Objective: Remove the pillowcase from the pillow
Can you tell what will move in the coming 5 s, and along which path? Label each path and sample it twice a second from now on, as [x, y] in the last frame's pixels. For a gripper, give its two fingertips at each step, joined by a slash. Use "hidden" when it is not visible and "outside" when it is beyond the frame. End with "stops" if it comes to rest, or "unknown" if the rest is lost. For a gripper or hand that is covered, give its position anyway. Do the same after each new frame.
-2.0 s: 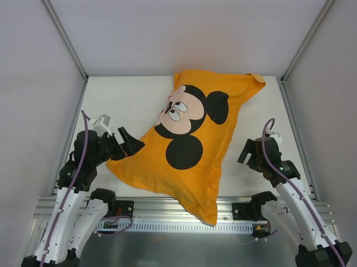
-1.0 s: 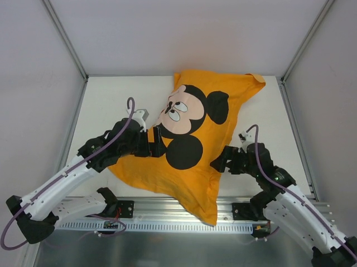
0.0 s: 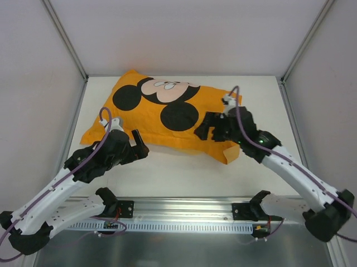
orange Mickey Mouse pillowcase: [166, 116] [166, 116] [178, 117] [199, 126] [202, 127] [199, 125] [199, 125] [199, 125] [200, 124] [199, 125] [189, 127]
robot's left gripper: [128, 155]/[148, 149] [120, 152]/[139, 143] [123, 153]/[143, 146] [139, 150]/[158, 145] [125, 155]/[141, 146] [116, 169]/[131, 154] [133, 157]/[150, 150] [138, 155]/[154, 149] [148, 149]/[148, 149] [134, 130]/[135, 130] [99, 121]/[100, 121]
robot's right gripper: [194, 132]/[211, 132] [226, 150]/[246, 153] [242, 140]/[242, 140] [277, 147]/[277, 148] [270, 147]/[270, 147] [266, 147]/[267, 147] [265, 148]/[265, 149] [264, 149]/[264, 149] [264, 150]/[264, 150] [272, 129]/[272, 129] [286, 107]/[286, 107]

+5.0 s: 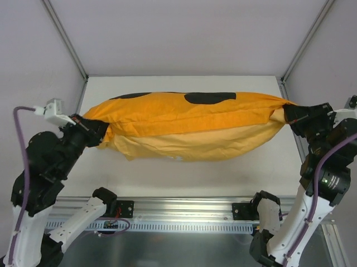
orange Mickey Mouse pillowcase: [191, 126] [175, 141] [192, 133] [196, 105] [198, 107] [204, 114] [210, 120] [212, 121] [216, 122] [221, 127] [224, 129]
white pillow: hidden hidden hidden hidden hidden hidden hidden hidden [212, 123] [216, 127] [218, 129]
robot's left gripper: [106, 119]/[107, 119] [84, 135]/[84, 135] [118, 108]/[132, 101] [120, 93]/[138, 84] [133, 102]/[149, 94] [189, 122]/[204, 122] [171, 129]/[186, 128] [162, 148]/[173, 144] [161, 155]/[161, 155] [149, 151]/[164, 147] [156, 137]/[174, 133]
robot's right gripper: [288, 105]/[288, 105] [280, 123]/[280, 123] [267, 100]/[273, 109] [260, 86]/[276, 99] [231, 114]/[247, 122] [239, 116]/[257, 125] [220, 129]/[239, 132] [187, 131]/[203, 126] [212, 120]/[212, 120] [217, 122]/[217, 122] [212, 125]/[212, 125]

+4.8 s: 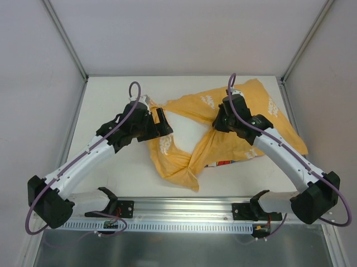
orange Mickey Mouse pillowcase: [224, 129] [224, 129] [225, 130] [225, 131] [225, 131] [223, 127] [222, 123] [229, 118] [230, 115] stops
white pillow: [219, 129] [218, 129] [218, 130] [218, 131] [218, 131] [218, 126] [218, 121] [225, 116] [226, 114] stops
robot's left gripper: [154, 135]/[172, 131] [155, 149]/[156, 148] [157, 157]/[157, 157] [161, 156]/[161, 156] [159, 158]/[159, 158] [157, 160]/[157, 160] [165, 151]/[165, 151] [161, 157]/[171, 151] [168, 152]/[180, 144] [175, 146]/[185, 134] [190, 156]/[195, 152]
robot's right gripper: [213, 124]/[213, 124] [220, 123]/[220, 123] [219, 126]/[221, 126] [189, 136]/[205, 132] [161, 153]/[179, 142] [175, 146]/[175, 146] [181, 117]/[181, 117] [194, 119]/[195, 119] [190, 111]/[190, 111] [188, 112]/[189, 112] [191, 107]/[191, 107]

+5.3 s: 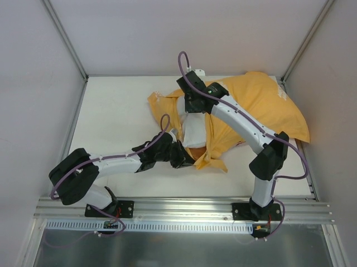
orange Mickey Mouse pillowcase: [234, 116] [224, 118] [235, 136] [236, 137] [238, 136] [243, 133] [242, 131] [241, 130] stops
white pillow: [230, 116] [226, 121] [234, 139] [234, 139] [232, 139] [229, 138] [224, 134] [220, 131] [218, 129] stops
robot's left gripper: [196, 164]/[196, 164] [180, 154]/[180, 154] [168, 147]/[178, 141] [169, 142]/[184, 140] [161, 133]/[161, 133] [172, 133]/[173, 133] [147, 123]/[162, 115] [156, 138]/[170, 129] [168, 149]/[181, 142] [181, 146]/[184, 144] [174, 144]/[175, 143]
robot's right gripper: [192, 108]/[193, 108] [207, 118]/[207, 118] [207, 153]/[207, 153] [204, 150]/[205, 150] [216, 148]/[216, 148] [220, 150]/[220, 150] [208, 135]/[208, 135] [188, 130]/[188, 130] [180, 126]/[180, 126] [179, 127]/[179, 127] [188, 124]/[207, 121]

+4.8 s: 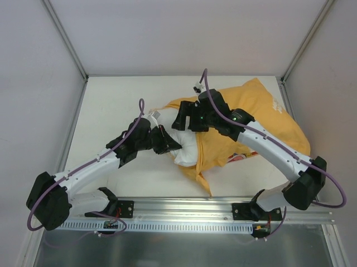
orange Mickey Mouse pillowcase: [240, 127] [239, 127] [236, 127] [237, 131] [237, 141] [237, 146] [237, 146] [241, 148] [246, 150] [244, 155] [235, 155]
white pillow: [219, 129] [216, 129] [211, 127] [204, 122] [202, 138] [202, 146] [202, 147] [203, 151] [205, 153] [201, 152] [193, 147]
robot's left gripper: [180, 147]/[181, 146] [173, 144]/[173, 144] [171, 144]/[172, 144] [153, 127]/[153, 127] [143, 149]/[153, 139] [142, 135]/[154, 123] [161, 131]/[162, 131] [161, 133]/[162, 133] [162, 137]/[163, 137] [156, 133]/[156, 133] [154, 122]/[155, 122]
robot's right gripper: [173, 126]/[189, 127] [198, 123]/[219, 119] [201, 126]/[204, 125] [235, 123]/[235, 123] [228, 144]/[228, 144] [229, 148]/[229, 148] [211, 136]/[229, 134] [173, 117]/[192, 110] [178, 115]/[178, 115] [224, 111]/[224, 111] [214, 110]/[235, 111]

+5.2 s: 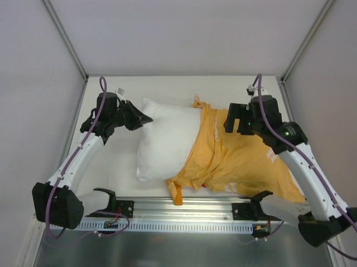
orange Mickey Mouse pillowcase: [231, 154] [220, 148] [215, 137] [214, 140] [213, 141] [213, 141] [213, 141] [225, 142] [228, 147] [209, 152] [208, 152]
white pillow: [190, 145] [177, 140] [167, 133] [163, 138] [165, 142] [166, 142] [167, 142] [166, 141] [162, 132] [142, 133] [141, 133]
robot's left gripper: [151, 119]/[151, 119] [133, 114]/[133, 114] [116, 109]/[116, 108] [108, 112]/[108, 112] [109, 126]/[120, 113] [124, 134]/[143, 128] [146, 139]/[149, 139] [143, 134]/[144, 133] [131, 111]/[131, 110] [119, 115]/[119, 115] [117, 110]/[117, 109]
robot's right gripper: [225, 124]/[246, 125] [229, 149]/[242, 149] [258, 128]/[258, 129] [255, 142]/[255, 142] [246, 128]/[265, 136] [236, 130]/[258, 135] [180, 128]/[201, 125] [208, 126]/[208, 126] [236, 120]/[237, 121] [240, 139]/[261, 144] [215, 171]/[231, 171]

